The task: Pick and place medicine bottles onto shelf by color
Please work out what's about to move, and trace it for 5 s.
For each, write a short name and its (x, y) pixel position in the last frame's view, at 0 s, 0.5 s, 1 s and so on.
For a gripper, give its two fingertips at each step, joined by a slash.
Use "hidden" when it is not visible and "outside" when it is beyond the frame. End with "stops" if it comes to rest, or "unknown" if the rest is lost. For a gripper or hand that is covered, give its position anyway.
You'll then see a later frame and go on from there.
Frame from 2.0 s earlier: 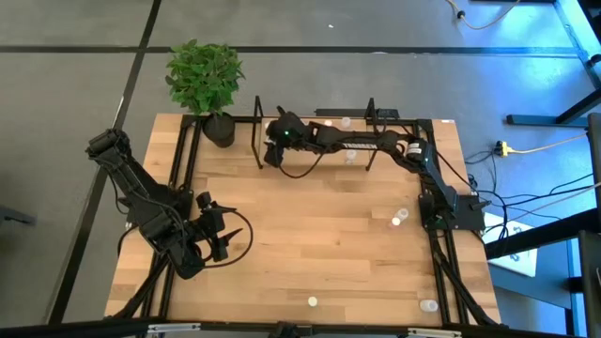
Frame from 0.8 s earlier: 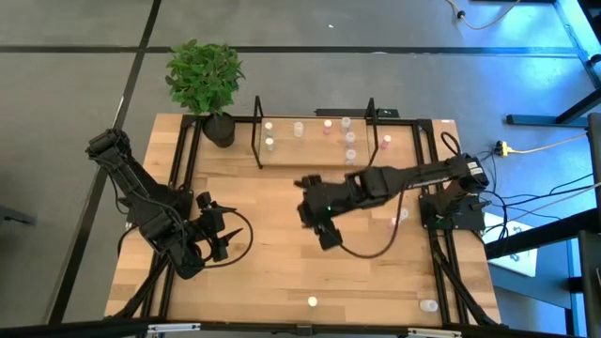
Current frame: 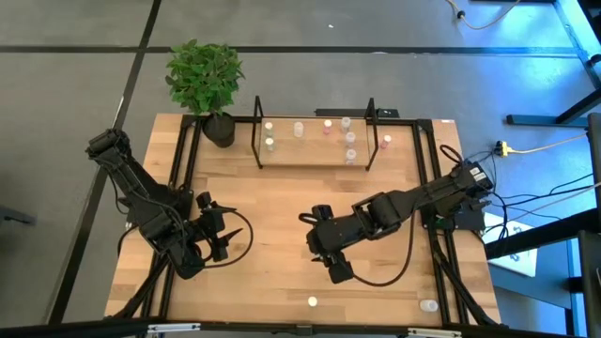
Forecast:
robot's left gripper: (237, 211)/(242, 228) (235, 219)/(239, 237) (235, 223)/(238, 242) (236, 225)/(239, 244) stops
robot's right gripper: (313, 261)/(308, 244) (319, 280)/(312, 264) (325, 301)/(315, 287) (317, 305)/(307, 293) (318, 309)/(307, 297) (318, 310)/(308, 298) (319, 311)/(308, 299) (316, 311)/(306, 300) (315, 311)/(307, 303) (309, 303)/(304, 297) (287, 263)/(284, 256)

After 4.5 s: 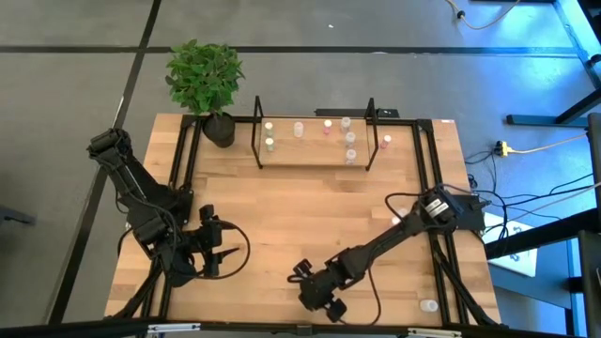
robot's left gripper: (237, 229)/(239, 248) (237, 229)/(239, 248) (237, 229)/(239, 248) (237, 229)/(239, 248) (237, 229)/(238, 248) (237, 229)/(238, 248) (237, 228)/(239, 247) (237, 228)/(239, 247) (237, 228)/(239, 247) (237, 227)/(239, 246) (245, 212)/(251, 229)
robot's right gripper: (309, 303)/(304, 297) (287, 263)/(284, 256) (269, 200)/(271, 193) (268, 188)/(270, 182) (273, 212)/(274, 206) (274, 215)/(276, 209) (274, 215)/(276, 208) (273, 217)/(276, 206) (271, 214)/(274, 201) (270, 202)/(274, 188) (287, 201)/(292, 186)

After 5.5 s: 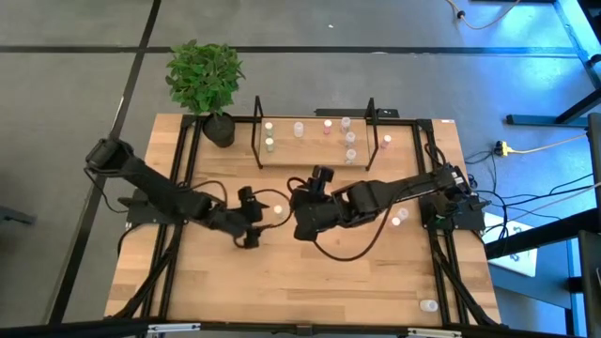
green bottle with white cap: (278, 211) (278, 211) (278, 211) (278, 210) (279, 203) (272, 185) (267, 164) (269, 158) stops
robot's left gripper: (270, 208)/(272, 224) (277, 203)/(280, 219) (279, 202)/(281, 217) (279, 203)/(281, 215) (279, 206)/(280, 211) (274, 181)/(276, 186) (267, 159)/(270, 163) (273, 157)/(276, 160) (267, 155)/(270, 159) stops
robot's right gripper: (294, 205)/(298, 189) (296, 206)/(301, 190) (296, 206)/(300, 190) (296, 206)/(301, 190) (296, 206)/(301, 190) (297, 194)/(303, 179) (296, 192)/(304, 177) stops

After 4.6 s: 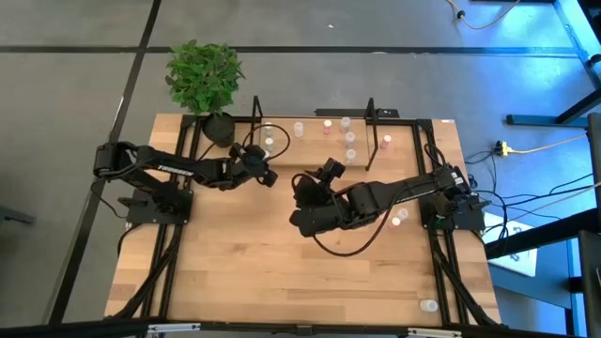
robot's right gripper: (297, 186)/(306, 172) (295, 190)/(303, 176) (294, 215)/(300, 199) (295, 222)/(300, 206) stops

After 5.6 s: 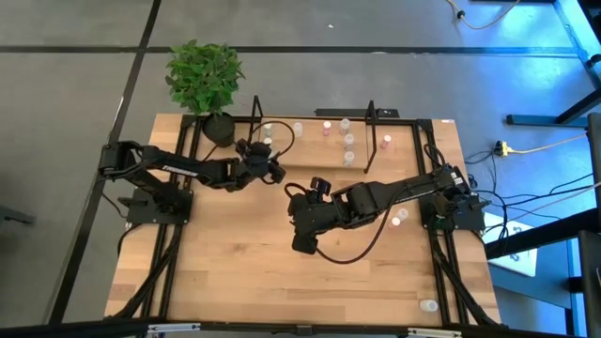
robot's left gripper: (271, 145)/(280, 152) (267, 150)/(276, 158) (264, 188)/(270, 200) (254, 221)/(256, 234) (250, 223)/(253, 236) (251, 219)/(255, 232) (254, 212)/(258, 225) (256, 203)/(261, 215) stops
robot's right gripper: (291, 222)/(296, 206) (291, 222)/(296, 207) (288, 223)/(293, 207) (288, 223)/(293, 207) (303, 229)/(309, 213) (333, 222)/(341, 208) (358, 238)/(365, 223) (386, 222)/(401, 217) (388, 225)/(403, 225) (394, 226)/(409, 229) (387, 224)/(401, 226)

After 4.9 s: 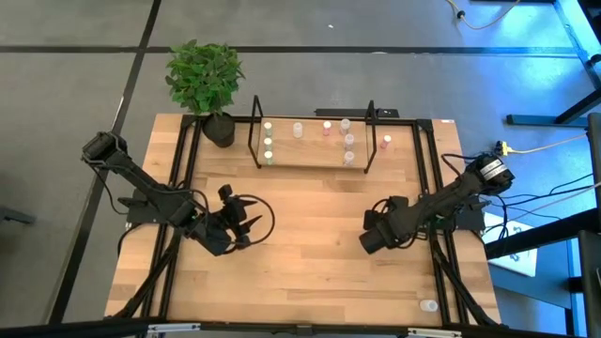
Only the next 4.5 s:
robot's right gripper: (389, 223)/(403, 226) (388, 223)/(402, 226) (388, 223)/(402, 226) (385, 225)/(398, 228) (387, 224)/(397, 226) (383, 225)/(387, 225) (375, 228)/(376, 228) (371, 226)/(372, 226) (374, 223)/(379, 221) (373, 224)/(383, 216)

